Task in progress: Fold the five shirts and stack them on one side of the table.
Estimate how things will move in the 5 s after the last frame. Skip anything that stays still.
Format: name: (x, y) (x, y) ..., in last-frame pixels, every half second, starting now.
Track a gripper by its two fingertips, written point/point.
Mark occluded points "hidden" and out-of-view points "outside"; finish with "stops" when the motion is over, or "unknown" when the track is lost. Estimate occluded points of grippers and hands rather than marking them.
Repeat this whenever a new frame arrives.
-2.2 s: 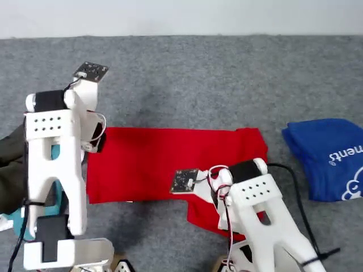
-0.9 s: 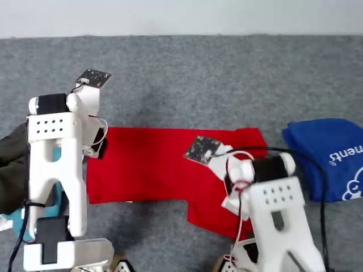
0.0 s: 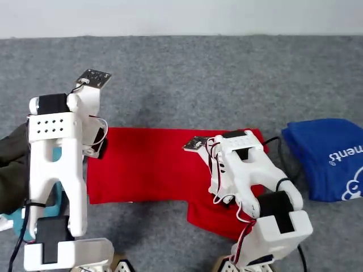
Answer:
left gripper: (95, 159)/(90, 157) (99, 159)/(93, 157) (100, 159)/(95, 157) (100, 159)/(95, 157) (100, 159)/(95, 157) (100, 159)/(95, 157) (100, 159)/(95, 157) (100, 159)/(95, 157) (101, 162)/(95, 159) stops
right gripper: (226, 206)/(230, 202) (226, 206)/(230, 202) (226, 206)/(230, 202) (226, 206)/(230, 202) (226, 206)/(230, 202) (226, 206)/(230, 202) (226, 206)/(230, 202) (226, 206)/(230, 202) (225, 214)/(230, 210) (227, 202)/(232, 199) (235, 186)/(239, 182)

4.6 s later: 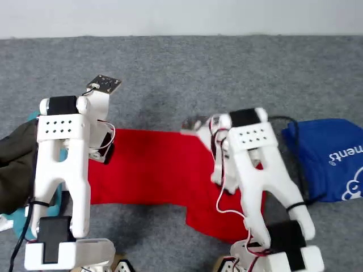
red shirt: (183, 177) (183, 177) (183, 177) (183, 177) (183, 177) (198, 164) stops
left gripper: (102, 164)/(96, 162) (102, 164)/(96, 162) (101, 161)/(96, 159) (101, 158)/(95, 156) (101, 158)/(95, 156) (101, 158)/(95, 156) (105, 159)/(99, 157) (120, 174)/(114, 171) (121, 176)/(115, 174) (118, 175)/(113, 173) (114, 161)/(108, 159)
right gripper: (229, 193)/(233, 189) (237, 183)/(242, 179) (241, 165)/(246, 161) (245, 146)/(251, 143) (246, 146)/(251, 143) (264, 131)/(269, 129) (267, 132)/(273, 130) (279, 128)/(287, 126) (276, 144)/(283, 140) (263, 174)/(266, 169) (259, 194)/(261, 188)

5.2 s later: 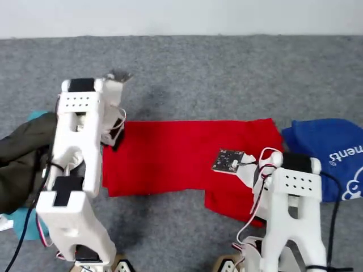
left gripper: (111, 152)/(105, 150) (111, 152)/(105, 149) (111, 151)/(105, 149) (111, 151)/(105, 149) (111, 151)/(105, 149) (111, 153)/(106, 151) (114, 155)/(109, 153) (121, 156)/(115, 154) (121, 156)/(115, 154) (115, 158)/(109, 155) (111, 159)/(105, 157)
right gripper: (260, 198)/(262, 193) (261, 203)/(262, 198) (262, 208)/(263, 203) (263, 213)/(263, 208) (243, 201)/(245, 196) (232, 193)/(234, 188) (235, 180)/(233, 175) (238, 165)/(230, 161) (242, 164)/(229, 160) (226, 171)/(216, 166) (213, 176)/(207, 170)

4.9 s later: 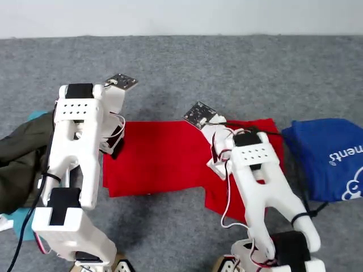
red shirt: (199, 163) (199, 163) (199, 163) (199, 163) (199, 163) (199, 162) (196, 159) (192, 156) (190, 154) stops
left gripper: (111, 159)/(105, 157) (111, 159)/(105, 157) (111, 164)/(105, 162) (111, 164)/(105, 162) (111, 169)/(105, 167) stops
right gripper: (213, 177)/(206, 171) (210, 175)/(207, 170) (240, 201)/(242, 190) (256, 222)/(258, 204) (255, 227)/(257, 212) (253, 220)/(254, 215) (250, 199)/(251, 195) (237, 178)/(238, 173) (224, 172)/(225, 168) (219, 164)/(221, 160) (228, 163)/(229, 158)

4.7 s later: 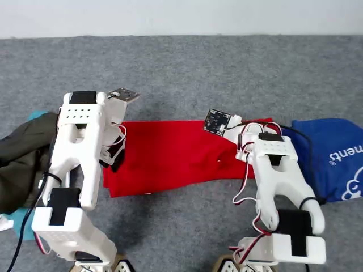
red shirt: (189, 154) (189, 154) (189, 154) (189, 154) (188, 154) (180, 154) (172, 154) (164, 154) (158, 153) (158, 151) (151, 151)
left gripper: (111, 172)/(105, 169) (112, 169)/(104, 167) (114, 165)/(103, 164) (113, 163)/(102, 163) (113, 160)/(100, 161) (104, 159)/(93, 160) (95, 159)/(86, 160) (86, 158)/(79, 159) (98, 145)/(93, 146) (123, 130)/(117, 130) (83, 155)/(78, 155)
right gripper: (218, 161)/(220, 157) (235, 165)/(235, 158) (252, 169)/(251, 160) (253, 173)/(253, 163) (255, 176)/(256, 167) (255, 176)/(256, 167) (255, 176)/(256, 167) (255, 176)/(256, 167) (245, 178)/(246, 169) (234, 181)/(235, 172) (186, 182)/(188, 173)

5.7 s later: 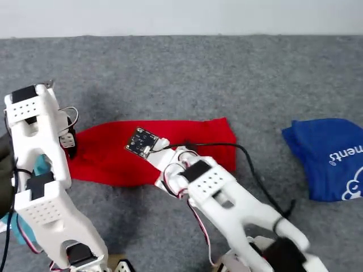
red shirt: (148, 152) (148, 152) (150, 152) (168, 151) (189, 149) (194, 149) stops
left gripper: (72, 158)/(67, 159) (72, 158)/(67, 159) (78, 156)/(73, 157) (121, 131)/(116, 130) (185, 137)/(181, 134) (220, 139)/(216, 136) (226, 141)/(220, 137) (214, 120)/(201, 112) (119, 142)/(104, 141) (123, 157)/(109, 155) (126, 169)/(114, 167)
right gripper: (166, 182)/(168, 174) (160, 179)/(162, 172) (177, 163)/(179, 155) (238, 153)/(240, 145) (252, 177)/(254, 169) (301, 182)/(305, 176) (301, 183)/(305, 177) (301, 183)/(305, 177) (225, 162)/(231, 154) (207, 143)/(213, 133) (192, 128)/(199, 116)

